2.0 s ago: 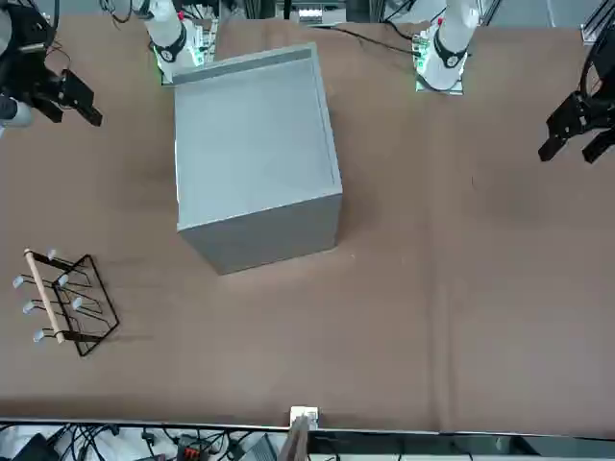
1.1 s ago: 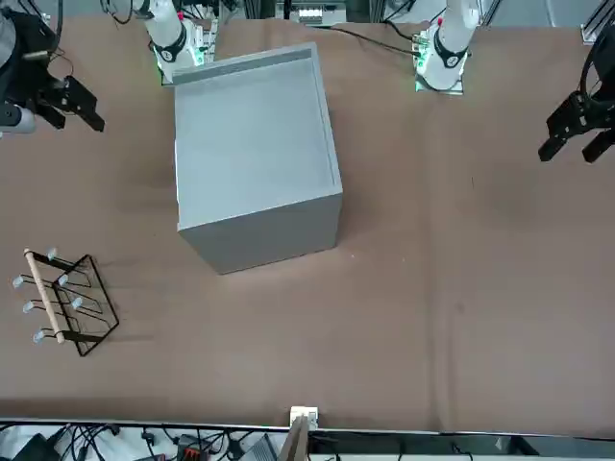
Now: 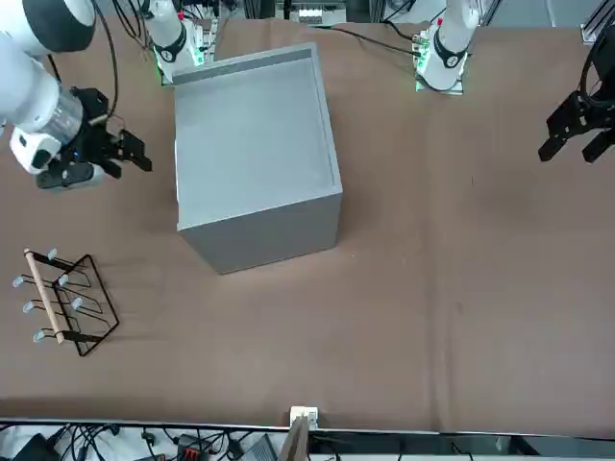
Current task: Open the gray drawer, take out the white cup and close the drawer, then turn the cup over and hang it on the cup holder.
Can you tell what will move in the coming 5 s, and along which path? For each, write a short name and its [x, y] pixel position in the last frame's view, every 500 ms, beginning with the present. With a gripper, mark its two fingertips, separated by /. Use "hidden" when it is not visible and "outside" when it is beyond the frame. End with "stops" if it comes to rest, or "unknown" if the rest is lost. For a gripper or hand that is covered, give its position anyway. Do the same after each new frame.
gray drawer with wooden interior: [240, 167] [240, 167] [240, 167] [240, 167] [237, 168] [231, 169] [189, 177] [172, 180] [167, 181] stops
white cup: hidden hidden hidden hidden hidden hidden [176, 201] [159, 205] [154, 206] stops
left gripper: [150, 168]/[119, 176] [169, 179]/[142, 189] [178, 179]/[154, 192] [183, 179]/[161, 194] [180, 181]/[160, 198] [170, 182]/[153, 203] [129, 183]/[114, 210] [109, 182]/[94, 211] [97, 187]/[76, 211] [93, 186]/[67, 196] [101, 188]/[74, 183]

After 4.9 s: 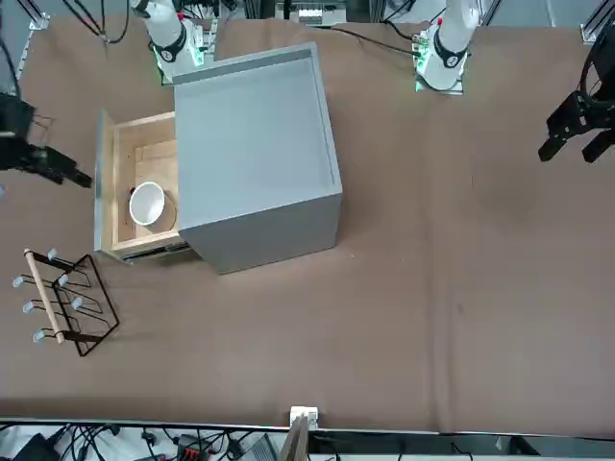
white cup: [153, 206] [153, 206] [153, 206] [153, 206] [154, 207] [135, 194] [108, 176] [82, 158] [77, 183] [73, 208] [75, 220]
left gripper: [91, 183]/[62, 181] [129, 201]/[109, 190] [152, 211]/[142, 184] [158, 212]/[155, 176] [161, 211]/[163, 180] [139, 191]/[142, 167] [108, 166]/[111, 148] [78, 141]/[80, 130] [76, 167]/[78, 157] [75, 193]/[77, 185] [75, 207]/[78, 195]

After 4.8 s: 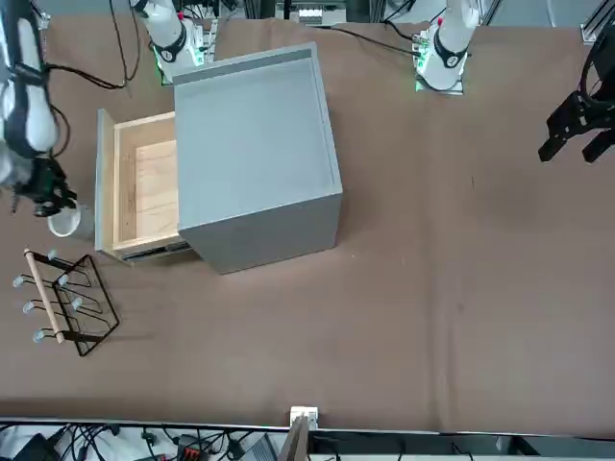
gray drawer with wooden interior: [166, 181] [166, 181] [166, 181] [166, 181] [166, 181] [167, 181] [175, 180] [200, 175] [226, 170] [238, 168] [240, 167]
white cup: [71, 220] [78, 220] [85, 221] stops
left gripper: [74, 206]/[76, 199] [77, 208]/[79, 192] [79, 209]/[83, 185] [57, 188]/[54, 151] [73, 187]/[61, 156] [88, 188]/[80, 171] [104, 188]/[102, 183] [133, 186]/[131, 181] [162, 184]/[160, 180] [178, 181]/[176, 176] [159, 175]/[158, 171]

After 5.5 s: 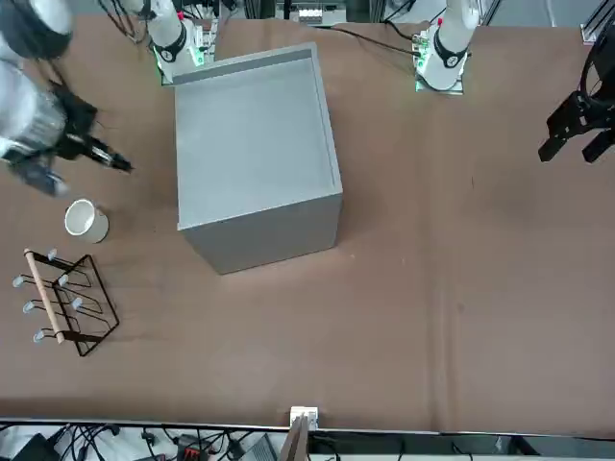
left gripper: [131, 170]/[130, 165] [56, 152]/[57, 147] [18, 157]/[18, 151] [17, 174]/[25, 161] [19, 190]/[36, 166] [28, 198]/[47, 170] [42, 207]/[61, 179] [57, 215]/[74, 187] [61, 218]/[78, 191] [64, 221]/[82, 195] [67, 217]/[79, 199]

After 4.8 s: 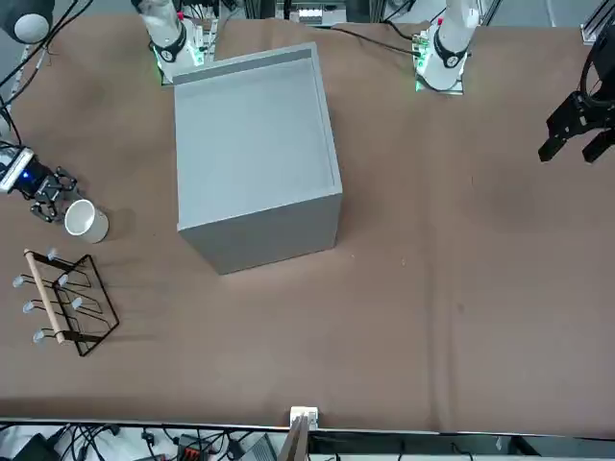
white cup: [86, 221] [88, 221] [84, 220] [54, 199] [24, 181] [9, 184] [5, 194] [8, 201] hidden hidden hidden
left gripper: [64, 220]/[81, 196] [69, 215]/[78, 202] [65, 211]/[70, 204] [34, 190]/[39, 183] [10, 169]/[14, 162] outside outside [3, 193]/[6, 188] [8, 219]/[13, 213] [8, 220]/[13, 215] [6, 224]/[11, 218]

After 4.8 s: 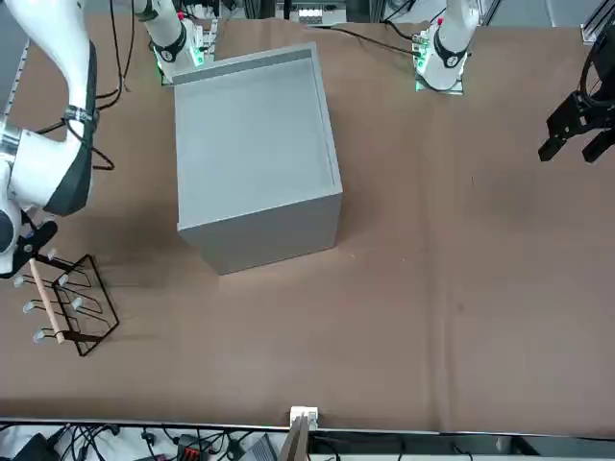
white cup: hidden hidden [0, 240] [11, 242] [18, 247] [26, 259] [33, 269] [36, 272] [39, 275] [40, 276] [43, 278]
left gripper: [8, 221]/[13, 215] [4, 227]/[8, 221] [0, 232]/[2, 227] [13, 235]/[9, 227] [20, 241]/[12, 230] [30, 253]/[21, 243] [38, 262]/[28, 253] [41, 266]/[30, 257] [44, 269]/[33, 260] [45, 271]/[35, 262] [48, 272]/[37, 263]

